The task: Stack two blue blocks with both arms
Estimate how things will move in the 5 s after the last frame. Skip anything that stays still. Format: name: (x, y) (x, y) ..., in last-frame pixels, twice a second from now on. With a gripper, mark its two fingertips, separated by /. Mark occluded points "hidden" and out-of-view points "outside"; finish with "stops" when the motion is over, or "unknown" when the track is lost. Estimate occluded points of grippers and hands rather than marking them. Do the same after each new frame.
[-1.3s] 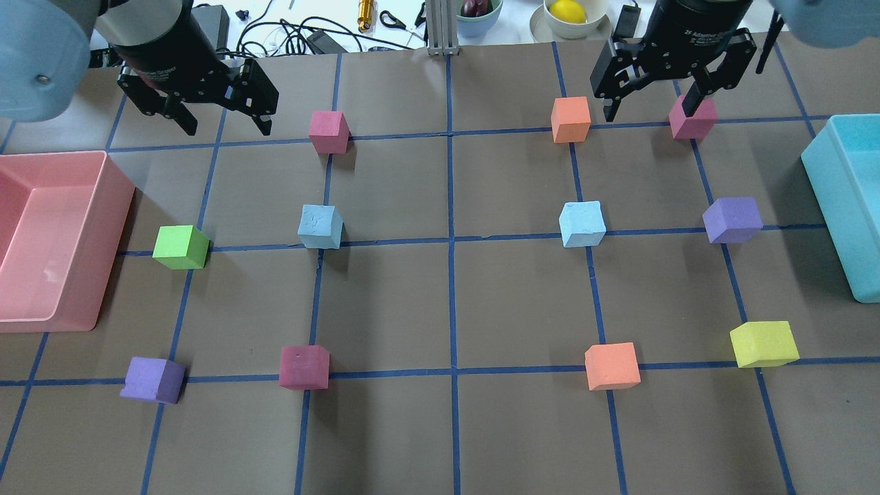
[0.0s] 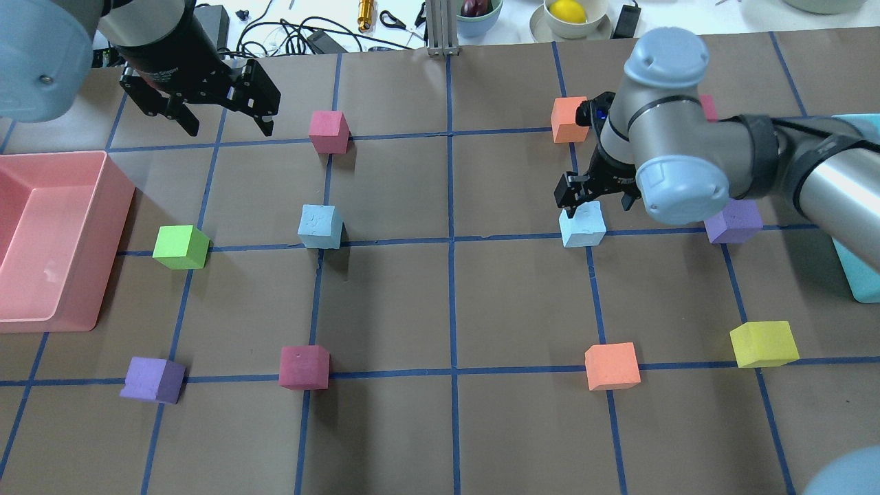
light blue block: (582, 224) (582, 224) (567, 218) (476, 246) (451, 291) stops
light blue block: (320, 227) (320, 227) (320, 227) (320, 227) (320, 227) (320, 227) (321, 227) (325, 228) (382, 228) (439, 247) (444, 263)
robot's left gripper: (200, 131)/(269, 131) (209, 149)/(276, 148) (225, 172)/(287, 172) (256, 191)/(310, 192) (275, 209)/(324, 211) (285, 219)/(331, 219) (296, 226)/(340, 225) (311, 230)/(336, 230) (367, 228)/(392, 228) (424, 247)/(452, 245) (433, 267)/(460, 266)
robot's right gripper: (572, 211)/(624, 204) (564, 229)/(611, 223) (555, 222)/(584, 220) (459, 251)/(490, 250) (436, 295)/(467, 294) (430, 272)/(482, 271) (476, 186)/(540, 185) (597, 104)/(672, 103) (620, 93)/(698, 92) stops

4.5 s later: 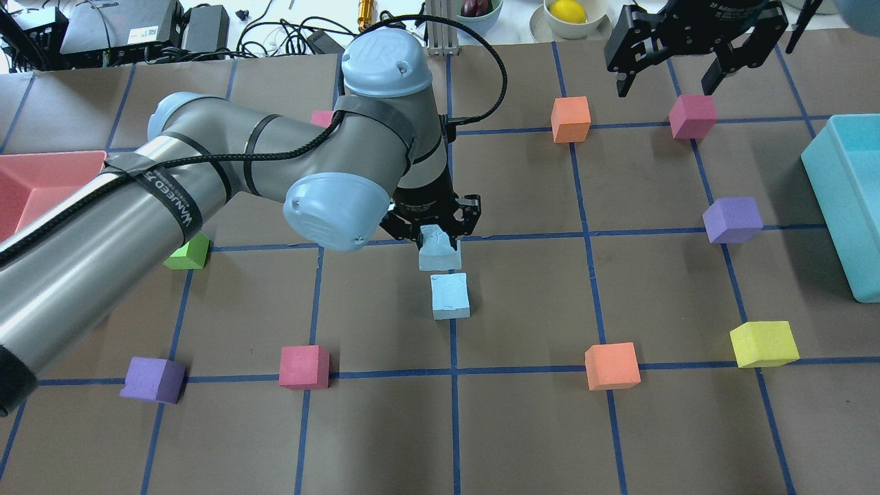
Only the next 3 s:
light blue block: (439, 247) (444, 263) (445, 270) (445, 276) stops
robot's left gripper: (424, 247)/(452, 245) (433, 267)/(460, 266) (432, 279)/(459, 277) (433, 285)/(459, 283) (425, 278)/(476, 273) (379, 214)/(438, 205) (222, 139)/(287, 135)

